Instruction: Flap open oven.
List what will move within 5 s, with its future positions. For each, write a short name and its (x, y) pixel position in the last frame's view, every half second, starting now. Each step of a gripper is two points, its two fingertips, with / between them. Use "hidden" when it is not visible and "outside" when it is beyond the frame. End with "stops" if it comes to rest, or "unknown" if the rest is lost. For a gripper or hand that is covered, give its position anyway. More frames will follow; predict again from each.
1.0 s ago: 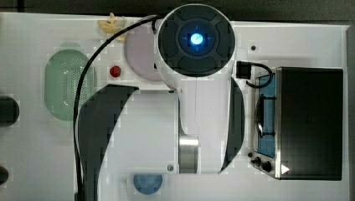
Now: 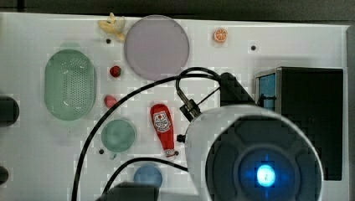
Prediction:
oven door with blue panel and black handle: (266, 115) (266, 115) (266, 115) (266, 115) (266, 115) (266, 115) (266, 115) (255, 114) (245, 114) (240, 114) (236, 114)
gripper: (213, 141)/(200, 124) (220, 134)/(212, 125) (261, 119)/(250, 114) (279, 123)/(270, 121) (281, 124)/(272, 123) (276, 121)/(268, 120) (277, 120)/(267, 120) (259, 115)/(250, 115) (235, 113)/(228, 114) (216, 121)/(210, 122) (213, 114)/(207, 114)

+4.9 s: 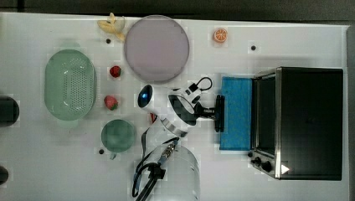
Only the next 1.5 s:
gripper: (216, 116)/(209, 116) (202, 100)/(195, 96) (191, 93)/(184, 85) (200, 128)/(192, 118)

